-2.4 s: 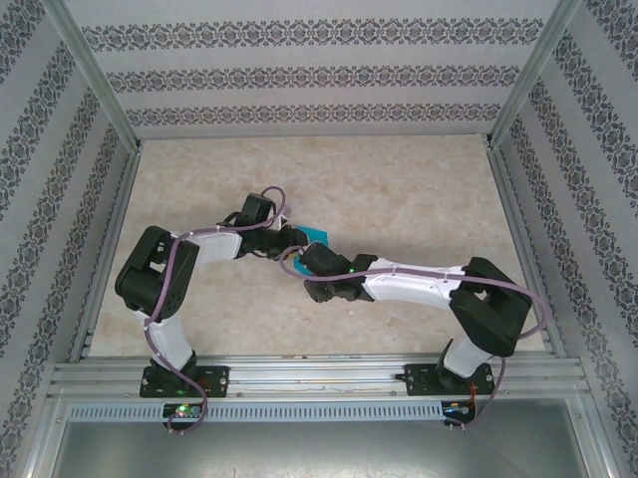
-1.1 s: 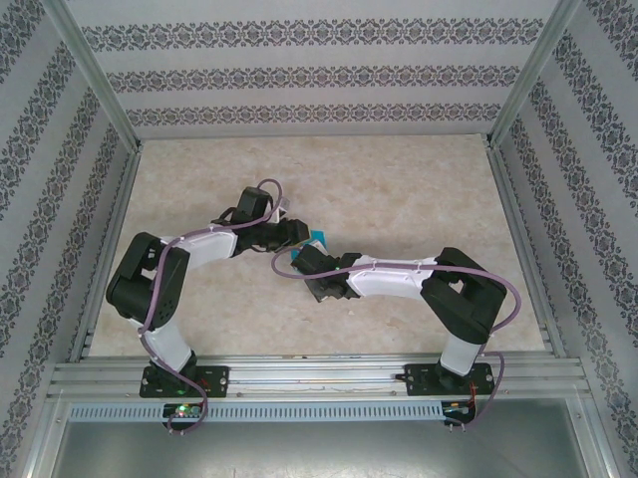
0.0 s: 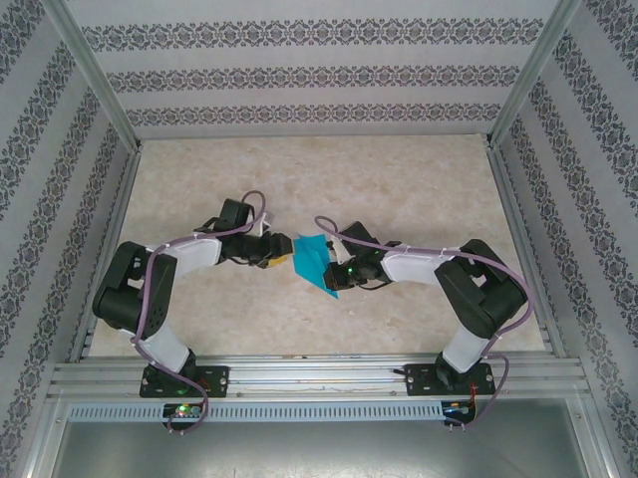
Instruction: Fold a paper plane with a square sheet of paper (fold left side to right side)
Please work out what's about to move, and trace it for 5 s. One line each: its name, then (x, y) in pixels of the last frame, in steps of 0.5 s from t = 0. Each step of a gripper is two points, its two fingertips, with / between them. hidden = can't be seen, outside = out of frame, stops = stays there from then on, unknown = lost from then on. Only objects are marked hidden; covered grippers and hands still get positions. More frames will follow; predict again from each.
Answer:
robot's left gripper: (286, 258)/(295, 252) (305, 261)/(314, 257) stops
robot's right gripper: (326, 283)/(326, 283) (323, 284)/(323, 284) (323, 285)/(323, 285) (322, 284)/(323, 284) (324, 265)/(332, 267) (321, 267)/(327, 268) (324, 267)/(324, 267) stops

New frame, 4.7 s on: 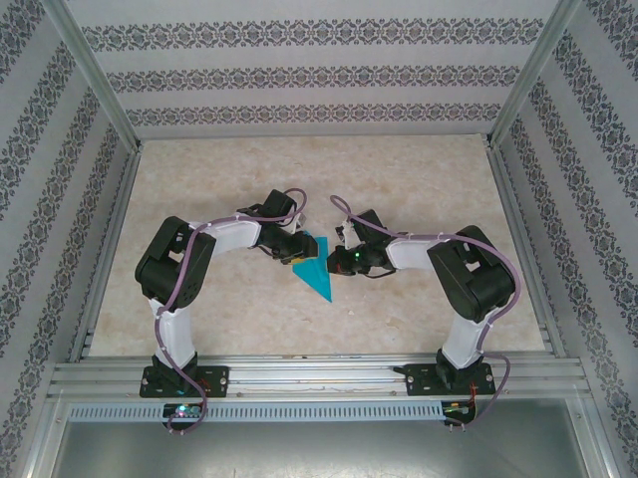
robot's left gripper: (304, 260)/(316, 257) (304, 258)/(317, 254) (315, 253)/(316, 252) (317, 257)/(318, 257) stops
robot's right gripper: (328, 269)/(328, 269) (327, 269)/(327, 269) (327, 269)/(327, 269) (326, 269)/(326, 269) (326, 269)/(326, 269) (326, 269)/(326, 269) (326, 258)/(332, 260) (324, 277)/(324, 277) (322, 289)/(322, 289) (325, 295)/(325, 295) (325, 296)/(325, 296)

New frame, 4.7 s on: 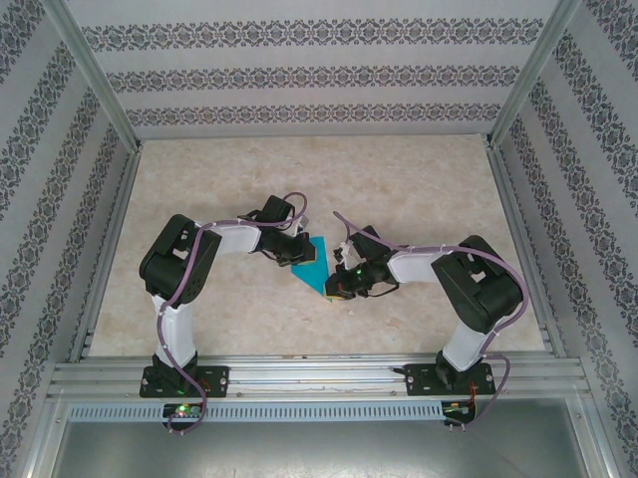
robot's left gripper: (315, 261)/(315, 261) (315, 261)/(315, 261) (315, 261)/(315, 261) (315, 261)/(315, 261) (315, 261)/(315, 261) (315, 261)/(315, 261) (313, 259)/(315, 259) (302, 246)/(303, 246) (289, 224)/(291, 224) (311, 244)/(312, 244) (312, 251)/(312, 251)
robot's right gripper: (325, 296)/(325, 296) (325, 297)/(325, 297) (329, 303)/(329, 303) (329, 296)/(329, 296) (320, 279)/(320, 279) (322, 283)/(322, 283) stops

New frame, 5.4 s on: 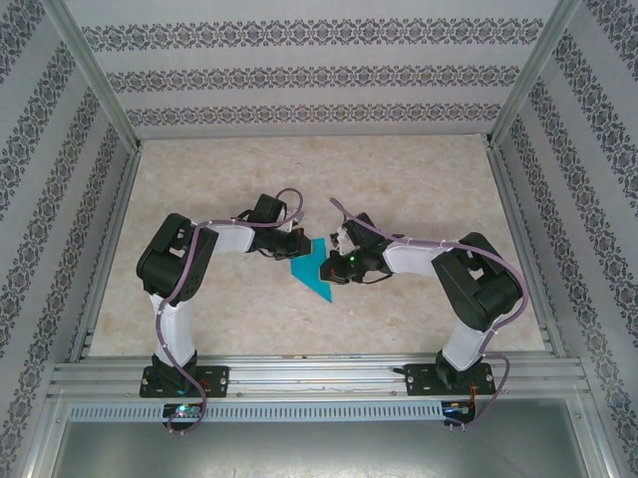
robot's left gripper: (311, 252)/(311, 252) (311, 252)/(311, 252) (311, 252)/(311, 252) (311, 252)/(311, 252) (311, 252)/(311, 252) (311, 253)/(311, 253) (311, 253)/(311, 253) (311, 253)/(311, 253) (311, 252)/(311, 252) (311, 251)/(312, 251) (309, 225)/(314, 224)
robot's right gripper: (320, 279)/(320, 279) (310, 268)/(310, 268) (309, 266)/(309, 266) (311, 272)/(311, 272) (317, 285)/(317, 285) (324, 293)/(324, 293) (329, 296)/(329, 296) (322, 294)/(322, 294) (329, 303)/(329, 303) (341, 294)/(345, 295) (367, 263)/(383, 270)

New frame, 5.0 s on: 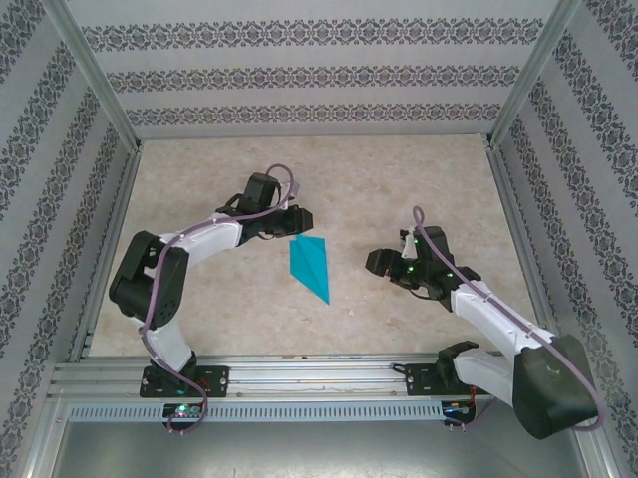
blue paper sheet: (311, 265) (311, 265) (311, 265) (311, 265) (311, 265) (311, 265) (311, 262) (321, 238) (322, 223) (315, 225) (314, 223)
robot's left gripper: (310, 225)/(314, 224) (282, 233)/(293, 232) (256, 248)/(280, 243) (253, 244)/(278, 239) (251, 245)/(276, 239) (251, 244)/(276, 239) (251, 244)/(277, 239) (279, 221)/(292, 218) (312, 219)/(316, 218) stops
robot's right gripper: (366, 263)/(382, 270) (379, 264)/(401, 278) (377, 267)/(399, 283) (354, 257)/(374, 269) (326, 257)/(340, 262) (318, 260)/(328, 263) (320, 260)/(320, 260) (341, 227)/(341, 227) (339, 220)/(339, 220) (332, 223)/(332, 223) (331, 223)/(331, 223)

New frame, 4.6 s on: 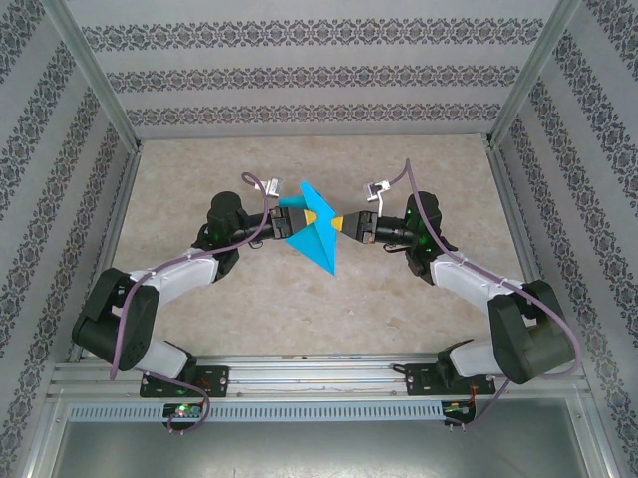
blue paper sheet: (313, 225) (314, 223) (315, 221) (320, 220) (325, 219) (327, 219) (326, 223) (335, 241) (340, 254) (339, 260) (339, 263)
robot's left gripper: (314, 217)/(316, 217) (313, 216)/(313, 216) (312, 212)/(312, 212) (314, 207)/(314, 207) (321, 212)/(321, 212) (321, 212)/(321, 212) (302, 212)/(310, 215) (244, 208)/(264, 211) (229, 214)/(250, 214) (230, 215)/(252, 215) (258, 229)/(279, 228)
robot's right gripper: (331, 223)/(331, 223) (331, 223)/(331, 223) (348, 218)/(352, 220) (336, 243)/(345, 246) (328, 229)/(333, 229) (335, 225)/(337, 225) (336, 227)/(336, 227) (342, 241)/(342, 241) (337, 257)/(337, 257) (323, 274)/(339, 264) (326, 258)/(361, 249)

